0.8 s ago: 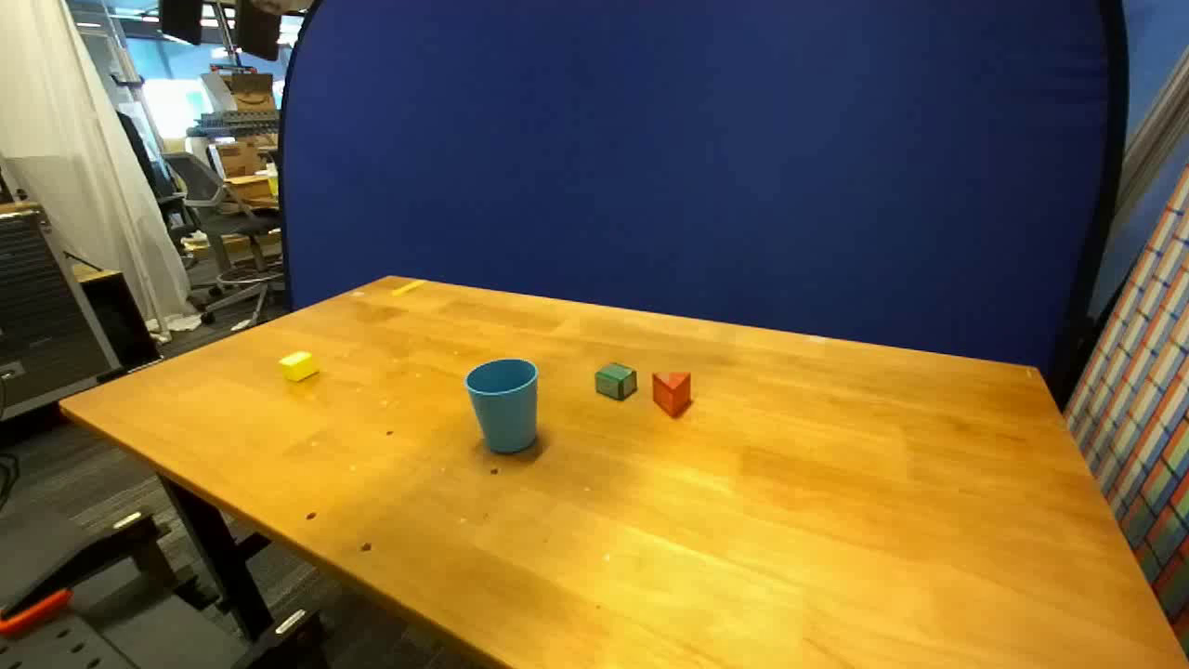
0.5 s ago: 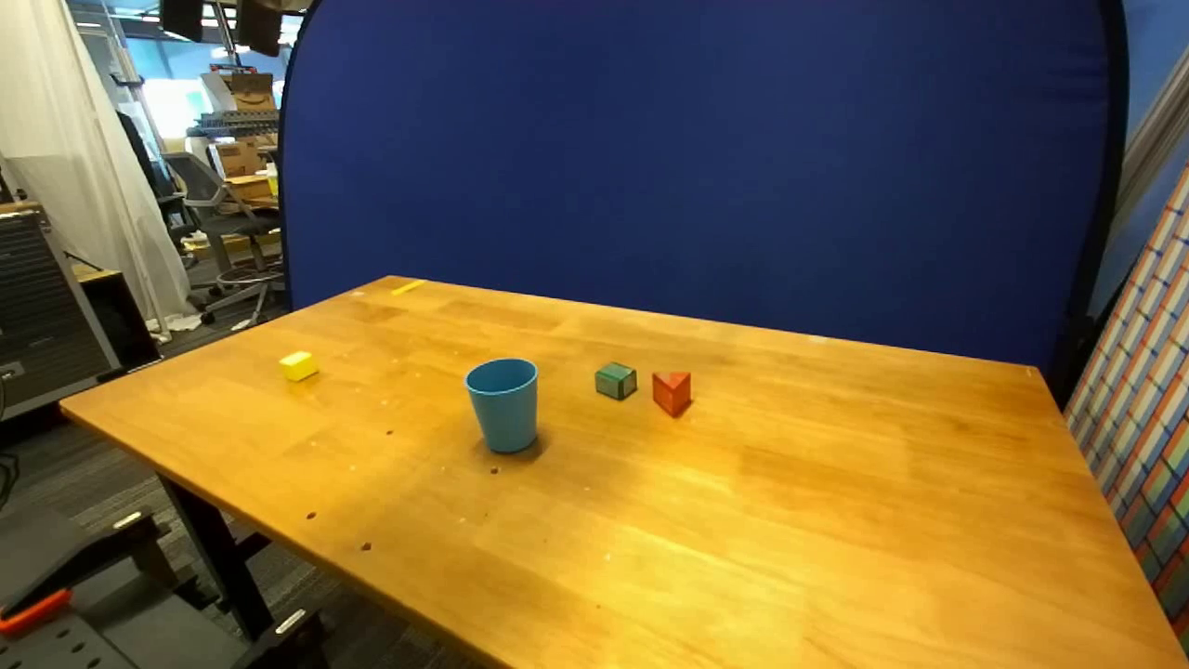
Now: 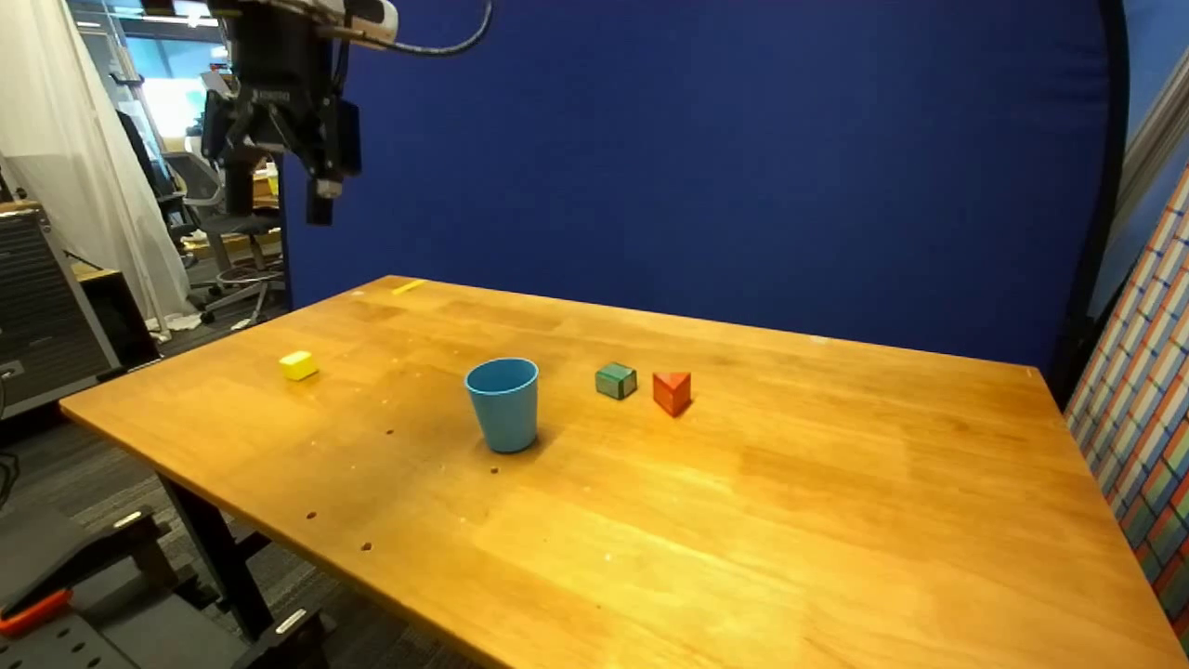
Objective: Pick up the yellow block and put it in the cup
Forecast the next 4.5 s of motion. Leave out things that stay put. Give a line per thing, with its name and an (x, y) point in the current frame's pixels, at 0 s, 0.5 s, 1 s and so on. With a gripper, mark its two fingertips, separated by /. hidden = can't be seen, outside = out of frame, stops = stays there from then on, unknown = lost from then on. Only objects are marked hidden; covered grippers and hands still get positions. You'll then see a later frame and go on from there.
yellow block: (297, 366) (297, 366) (297, 366) (297, 366) (288, 366) (330, 357) (433, 301) (447, 314) (461, 328) (474, 340)
gripper: (320, 229)/(245, 220) (307, 330)/(238, 325) (305, 363)/(240, 358) (309, 381)/(248, 378) (309, 381)/(266, 380) (347, 371)/(323, 372) (454, 315)/(433, 318) (527, 315)/(506, 315) (512, 346)/(492, 343) (494, 367)/(475, 362)

